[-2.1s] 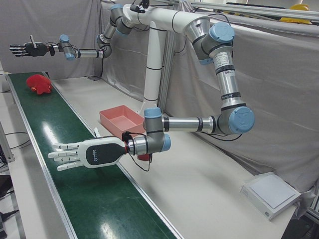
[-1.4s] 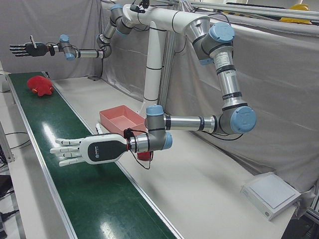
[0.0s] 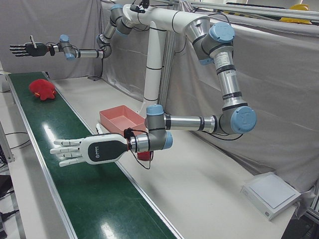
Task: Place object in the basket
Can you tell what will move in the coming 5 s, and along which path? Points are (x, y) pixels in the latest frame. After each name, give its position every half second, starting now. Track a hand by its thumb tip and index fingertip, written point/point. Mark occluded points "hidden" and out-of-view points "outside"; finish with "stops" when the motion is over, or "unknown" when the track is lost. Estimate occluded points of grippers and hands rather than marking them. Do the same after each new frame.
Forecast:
red plush toy: (42, 89) (43, 90) (44, 92) (45, 93) (46, 95) (47, 96) (48, 98) (50, 100) (51, 101) (52, 103) (53, 105)

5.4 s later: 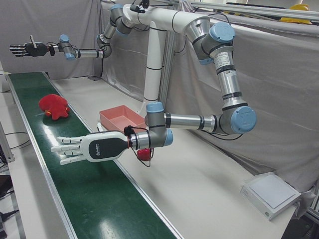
red plush toy: (54, 106) (55, 108) (57, 110) (58, 112) (60, 114) (61, 116) (62, 118) (64, 120) (66, 123) (67, 126) (69, 128)

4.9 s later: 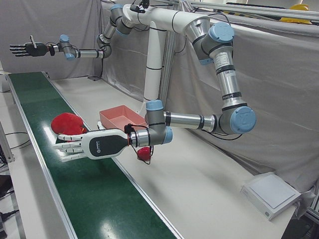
red plush toy: (68, 127) (70, 130) (72, 133) (73, 135) (75, 138) (77, 141) (80, 144) (82, 147) (84, 150) (87, 143) (91, 133)
right robot hand: (99, 122)/(58, 136) (99, 124)/(59, 138) (98, 126)/(59, 140) (98, 127)/(58, 140) (97, 127)/(57, 140) (98, 127)/(56, 140) (98, 129)/(58, 141) (97, 131)/(60, 141) (97, 133)/(62, 141) (98, 126)/(65, 132) (99, 117)/(69, 120)

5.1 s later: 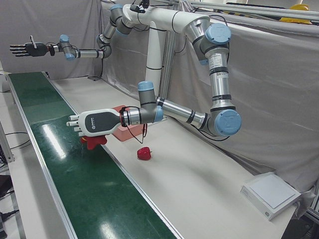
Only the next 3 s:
red plush toy: (92, 130) (99, 122) (106, 114) (113, 106) (116, 116) (117, 120) (117, 120)
right robot hand: (100, 115)/(70, 118) (105, 108)/(80, 110) (109, 101)/(90, 102) (114, 94)/(100, 94) (113, 92)/(99, 93) (116, 88)/(98, 90) (121, 82)/(99, 85)

